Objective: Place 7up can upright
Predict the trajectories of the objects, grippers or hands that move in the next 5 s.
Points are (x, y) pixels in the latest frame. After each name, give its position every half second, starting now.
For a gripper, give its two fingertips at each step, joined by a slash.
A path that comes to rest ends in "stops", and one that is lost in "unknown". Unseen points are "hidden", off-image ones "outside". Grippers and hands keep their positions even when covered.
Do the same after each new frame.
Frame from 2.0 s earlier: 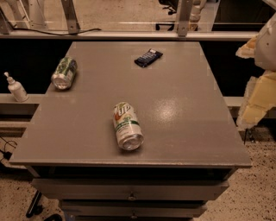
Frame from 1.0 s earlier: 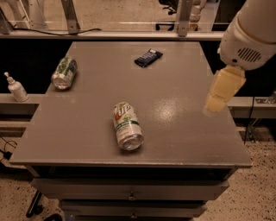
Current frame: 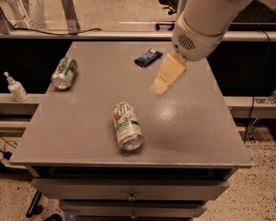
robot gripper with yellow fingers: (155, 95)/(192, 49) (152, 92)/(193, 49) (147, 88)/(193, 50) (122, 79)/(183, 62) (97, 83)/(166, 74) (85, 98)/(159, 89) (86, 100)/(160, 91) (89, 111)/(159, 101) (91, 119)/(158, 107) (97, 125)/(153, 114) (110, 129)/(143, 120)

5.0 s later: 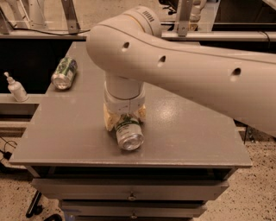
white and green 7up can: (128, 126) (127, 127) (128, 115) (130, 98) (135, 87) (135, 87) (135, 88) (143, 82) (149, 66) (145, 49) (144, 44)
robot gripper with yellow fingers: (110, 129)/(143, 120) (112, 129)/(140, 120) (113, 118)/(141, 109) (114, 99)/(143, 90) (117, 84)/(145, 76) (116, 84)/(144, 76) (115, 84)/(143, 76) (121, 78)/(147, 69) (128, 60)/(149, 52) (125, 41)/(146, 36) (124, 35)/(145, 31)

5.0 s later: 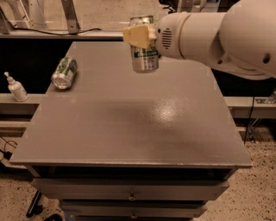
white and green 7up can: (144, 44) (146, 42) (151, 40) (156, 50) (162, 59) (167, 67) (170, 69) (173, 70) (174, 71) (175, 73) (176, 74)
robot gripper with yellow fingers: (124, 35)/(145, 31) (125, 36)/(147, 27) (132, 38)/(150, 23) (140, 47)/(155, 33) (147, 57)/(161, 44) (154, 64)/(165, 51) (160, 66)/(169, 53) (162, 67)/(172, 54) (166, 69)/(179, 51) (171, 70)/(189, 45) (176, 71)/(198, 39)

